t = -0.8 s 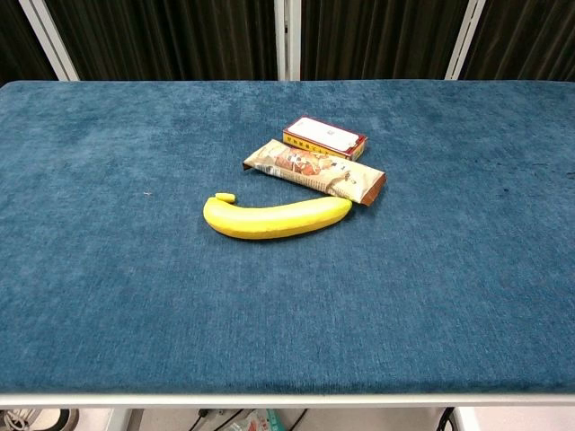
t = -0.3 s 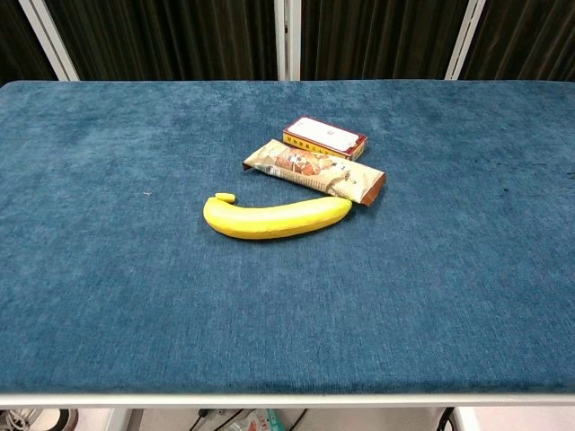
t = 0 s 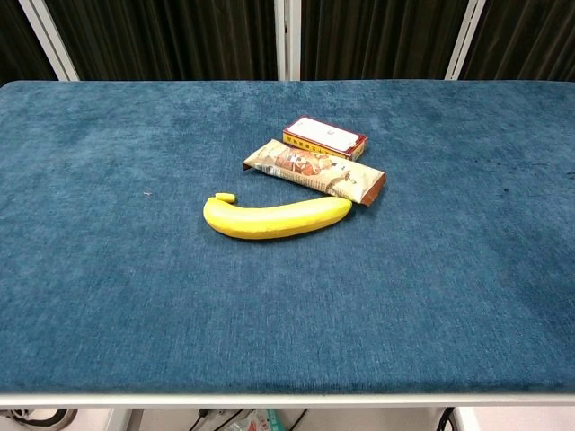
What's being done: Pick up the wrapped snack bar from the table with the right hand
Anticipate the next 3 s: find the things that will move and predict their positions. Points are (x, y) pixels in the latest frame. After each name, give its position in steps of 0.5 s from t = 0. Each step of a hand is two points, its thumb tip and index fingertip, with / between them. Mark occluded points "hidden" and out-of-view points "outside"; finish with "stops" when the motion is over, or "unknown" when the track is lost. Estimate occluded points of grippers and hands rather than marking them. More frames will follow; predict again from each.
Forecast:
wrapped snack bar: (315, 171) (315, 171) (315, 171) (315, 171) (315, 169) (305, 126) (328, 2)
right robot hand: outside (396, 116)/(371, 26) (302, 172)/(290, 99) (301, 190)/(293, 126) (310, 178)/(302, 144) (306, 128)/(300, 101) outside

